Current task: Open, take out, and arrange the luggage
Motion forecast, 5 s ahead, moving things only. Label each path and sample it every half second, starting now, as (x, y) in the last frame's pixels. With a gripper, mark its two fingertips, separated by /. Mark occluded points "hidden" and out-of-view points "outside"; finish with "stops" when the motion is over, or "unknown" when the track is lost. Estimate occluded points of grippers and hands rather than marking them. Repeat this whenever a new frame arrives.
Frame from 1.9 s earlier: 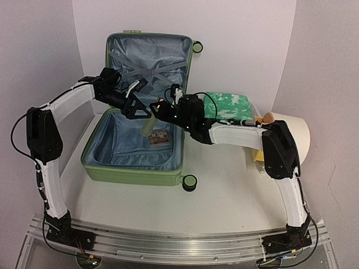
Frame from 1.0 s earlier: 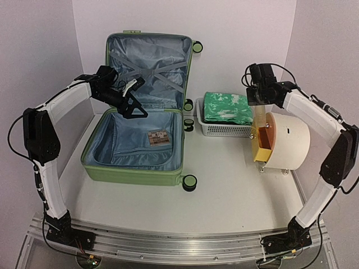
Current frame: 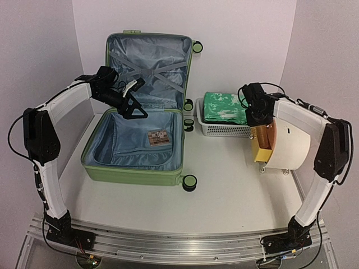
yellow drawer: (262, 140) (261, 141) (261, 141) (261, 141) (263, 141) (271, 143) (277, 145) stops
gray-green drawer: (260, 153) (261, 153) (262, 154) (262, 154) (262, 154) (264, 154) (269, 156) stops
robot's right gripper: (255, 121)/(264, 119) (254, 125)/(263, 124) (254, 126)/(267, 123) (247, 121)/(255, 117) (249, 145)/(252, 137) (263, 147)/(264, 141) (268, 152)/(270, 144) (261, 157)/(263, 146) (266, 160)/(266, 151) (266, 158)/(266, 151) (266, 156)/(267, 151)

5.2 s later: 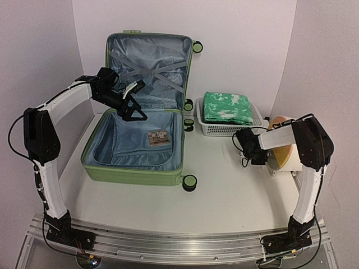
yellow drawer: (280, 146) (280, 146) (278, 145) (278, 145) (278, 145) (277, 144) (274, 143) (270, 143) stops
gray-green drawer: (271, 157) (271, 157) (267, 155) (266, 154) (266, 154) (265, 153) (262, 151) (253, 149) stops
robot's left gripper: (141, 109)/(146, 118) (141, 109)/(146, 118) (141, 108)/(146, 118) (141, 108)/(146, 118) (140, 109)/(145, 119) (141, 111)/(146, 120) (141, 111)/(146, 120) (141, 111)/(146, 120) (142, 116)/(153, 124) (148, 128)/(161, 134) (156, 130)/(158, 144)
robot's right gripper: (266, 156)/(266, 152) (265, 156)/(266, 152) (257, 154)/(257, 151) (241, 142)/(242, 135) (251, 147)/(263, 142) (258, 160)/(270, 156) (253, 154)/(256, 153) (242, 153)/(247, 152) (233, 130)/(251, 127) (195, 96)/(211, 102) (180, 106)/(197, 110)

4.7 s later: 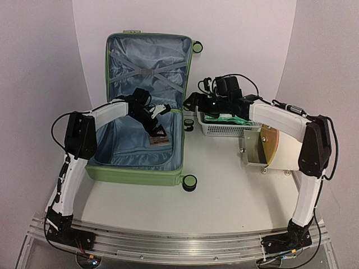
square eyeshadow palette: (159, 137) (158, 140) (157, 142) (157, 143) (157, 143) (158, 144) (157, 145) (156, 144) (155, 143) (154, 144) (155, 147)
robot's left gripper: (156, 123)/(164, 135) (154, 129)/(157, 143) (154, 137)/(154, 151) (152, 140)/(153, 154) (154, 130)/(156, 144) (155, 139)/(154, 153) (156, 139)/(154, 153) (156, 141)/(155, 151) (149, 140)/(148, 151) (140, 143)/(142, 151) (139, 144)/(147, 140)
robot's right gripper: (185, 103)/(201, 109) (179, 106)/(197, 110) (177, 109)/(196, 111) (178, 111)/(197, 112) (180, 116)/(199, 117) (182, 114)/(202, 115) (182, 114)/(202, 115) (182, 114)/(202, 115) (161, 111)/(180, 114) (153, 135)/(163, 138) (157, 141)/(168, 145)

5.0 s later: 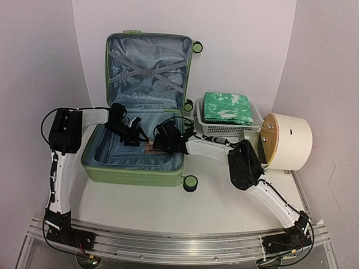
square eyeshadow palette: (155, 147) (150, 143) (145, 139) (139, 119) (136, 98) (142, 90) (152, 97) (162, 104) (162, 112) stops
robot's left gripper: (139, 145)/(147, 141) (142, 147)/(149, 141) (148, 141)/(149, 140) (140, 121)/(141, 120) (138, 99)/(139, 98) (149, 88)/(149, 87) (151, 89)/(151, 83) (136, 82)/(138, 84) (153, 100)/(151, 109) (154, 109)/(154, 113) (155, 112)/(155, 112)
robot's right gripper: (156, 142)/(167, 146) (148, 136)/(156, 144) (147, 136)/(153, 145) (142, 125)/(148, 134) (149, 97)/(154, 107) (149, 87)/(152, 96) (150, 95)/(151, 96) (167, 111)/(168, 112) (170, 118)/(171, 117) (170, 116)/(170, 116) (173, 112)/(182, 109)

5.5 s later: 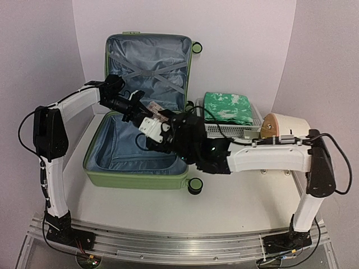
square eyeshadow palette: (160, 113) (161, 112) (162, 112) (162, 112) hidden (240, 145) (248, 147) (256, 150) (257, 153) stops
robot's left gripper: (151, 118)/(152, 116) (154, 117)/(154, 116) (154, 116)/(155, 114) (145, 117)/(154, 104) (124, 91)/(138, 86) (125, 98)/(139, 93) (125, 100)/(140, 95) stops
robot's right gripper: (149, 132)/(161, 112) (158, 133)/(160, 119) (161, 118)/(161, 117) (169, 121)/(170, 119) (205, 113)/(207, 111) (237, 146)/(239, 145) (242, 129)/(244, 128) (251, 142)/(253, 141) (252, 146)/(258, 142) (250, 149)/(258, 144) (231, 158)/(236, 150)

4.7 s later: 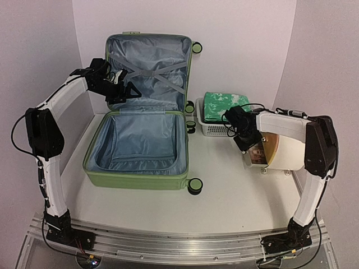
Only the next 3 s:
square eyeshadow palette: (257, 154) (258, 154) (265, 152) hidden hidden hidden hidden
yellow drawer: (270, 143) (270, 143) (270, 141) (273, 142) (277, 144) stops
gray-green drawer: (255, 150) (255, 150) (262, 149) (267, 153) (269, 155) stops
robot's left gripper: (126, 101)/(140, 96) (126, 103)/(140, 97) (126, 103)/(140, 98) (126, 103)/(140, 98) (126, 104)/(140, 98) (107, 117)/(123, 123) (76, 140)/(95, 140)
robot's right gripper: (246, 146)/(252, 141) (238, 161)/(242, 153) (251, 159)/(253, 153) (261, 160)/(265, 153) (266, 162)/(270, 155) (225, 142)/(243, 130) (242, 166)/(260, 159)

